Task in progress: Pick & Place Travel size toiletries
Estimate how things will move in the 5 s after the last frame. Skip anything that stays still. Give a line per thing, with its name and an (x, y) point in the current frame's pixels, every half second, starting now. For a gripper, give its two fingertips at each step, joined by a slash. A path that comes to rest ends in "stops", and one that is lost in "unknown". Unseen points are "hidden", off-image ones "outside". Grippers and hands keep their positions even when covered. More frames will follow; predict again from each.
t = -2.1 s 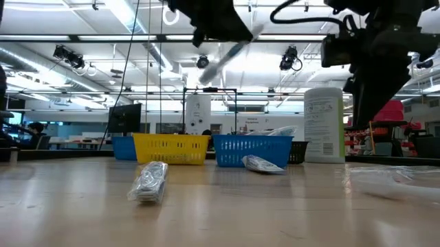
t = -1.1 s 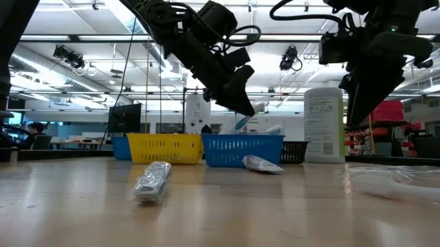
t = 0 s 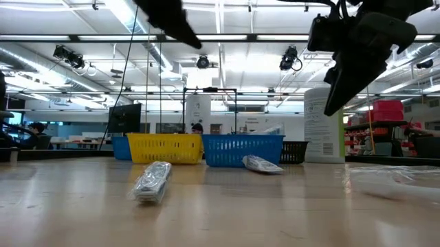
clear packet of cotton swabs: (152, 182) (153, 182) (153, 183) (154, 183) (146, 184) (132, 183) (211, 126) (264, 94) (273, 115) hidden hidden
robot's left gripper: (202, 48)/(201, 46) (170, 92)/(169, 89) (167, 104)/(166, 102) (169, 103)/(167, 100) (171, 100)/(169, 98) stops
robot's right gripper: (332, 112)/(329, 115) (281, 70)/(279, 75) outside (167, 62)/(159, 68) (175, 172)/(147, 161) (171, 197)/(156, 189) (222, 143)/(218, 143) (274, 80)/(275, 77) (276, 121)/(277, 120) (279, 134)/(282, 132) (264, 116)/(270, 113)

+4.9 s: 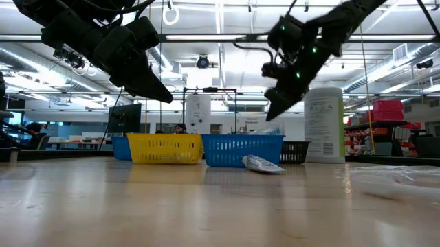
wrapped red toothbrush: (402, 183) (402, 183) (402, 183) (402, 183) (402, 183) (402, 184) (390, 170) (322, 101) (259, 85) (256, 121) (257, 132)
robot's left gripper: (172, 101)/(171, 98) (171, 101)/(171, 98) (174, 97)/(174, 94) (190, 64)/(190, 60) (177, 77)/(176, 73) (178, 78)/(176, 73) (178, 77)/(176, 73) (178, 76)/(177, 72) (179, 78)/(179, 75) stops
robot's right gripper: (268, 123)/(274, 119) (264, 92)/(269, 97) (374, 94)/(374, 116) (371, 143)/(370, 160) (367, 145)/(369, 163) (376, 188)/(376, 195) (357, 178)/(357, 183) (252, 46)/(252, 50) (233, 72)/(233, 71) (229, 120)/(227, 118) (226, 122)/(223, 118)

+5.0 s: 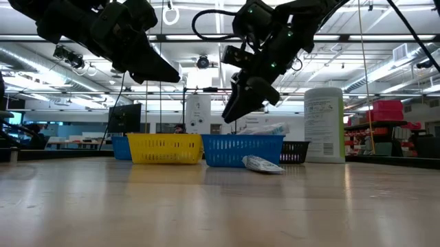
small wrapped white tube: (263, 165) (263, 165) (263, 165) (258, 164) (249, 158) (224, 129) (212, 112) (208, 106) (206, 104) (200, 101) (193, 97)
robot's left gripper: (179, 79)/(178, 76) (176, 85)/(175, 82) (177, 84)/(176, 81) (179, 80)/(179, 76) (179, 78)/(178, 73) (174, 109)/(172, 101) (190, 104)/(187, 91) (195, 96)/(191, 83) (192, 94)/(190, 87) (191, 95)/(189, 90) (189, 101)/(188, 97)
robot's right gripper: (226, 122)/(223, 118) (236, 88)/(235, 94) (263, 139)/(274, 144) (264, 173)/(273, 172) (262, 165)/(263, 165) (237, 134)/(237, 134) (227, 120)/(227, 119) (219, 107)/(219, 106) (219, 107)/(219, 106) (218, 108)/(218, 108) (222, 115)/(224, 112)

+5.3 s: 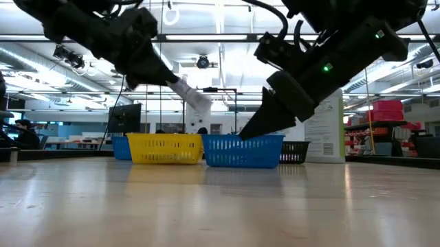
small wrapped white tube: (188, 95) (173, 119) (172, 136) hidden hidden hidden hidden hidden hidden hidden hidden
clear packet of cotton swabs: hidden hidden hidden hidden hidden hidden hidden hidden (70, 127) (171, 107) (190, 94)
robot's left gripper: (177, 85)/(178, 82) (164, 117)/(168, 114) (171, 121)/(177, 118) (189, 70)/(188, 59) (95, 27)/(55, 2) outside outside outside (105, 119)/(98, 121) (178, 106)/(177, 107) (189, 94)/(189, 94)
robot's right gripper: (240, 136)/(245, 133) (239, 137)/(245, 136) (240, 139)/(244, 138) (237, 134)/(243, 136) (235, 133)/(241, 135) (235, 133)/(241, 135) (236, 133)/(241, 135) (235, 132)/(241, 134) (212, 96)/(219, 103) (201, 78)/(210, 89) (197, 82)/(203, 92)

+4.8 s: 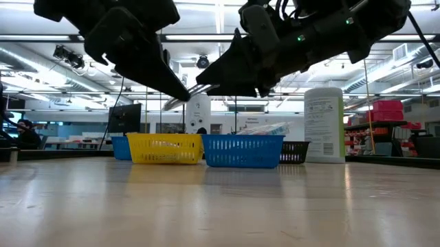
clear packet of cotton swabs: (190, 95) (190, 93) (191, 100) (231, 95) (267, 92) hidden hidden hidden hidden hidden hidden
robot's left gripper: (188, 96)/(187, 96) (190, 94)/(189, 94) (191, 93)/(191, 91) (191, 94)/(190, 92) (192, 92)/(192, 91) (193, 92)/(193, 90) (193, 92)/(194, 90) (192, 83)/(191, 79) (155, 20)/(154, 13) (120, 18)/(117, 12) (101, 7)/outside
robot's right gripper: (198, 84)/(208, 93) (198, 84)/(201, 89) (201, 90)/(202, 92) (236, 88)/(237, 90) (280, 74)/(282, 74) (279, 109)/(283, 110) (279, 134)/(286, 134) (264, 89)/(271, 91) (301, 45)/(302, 48) (330, 23)/(328, 26) outside/(345, 2)

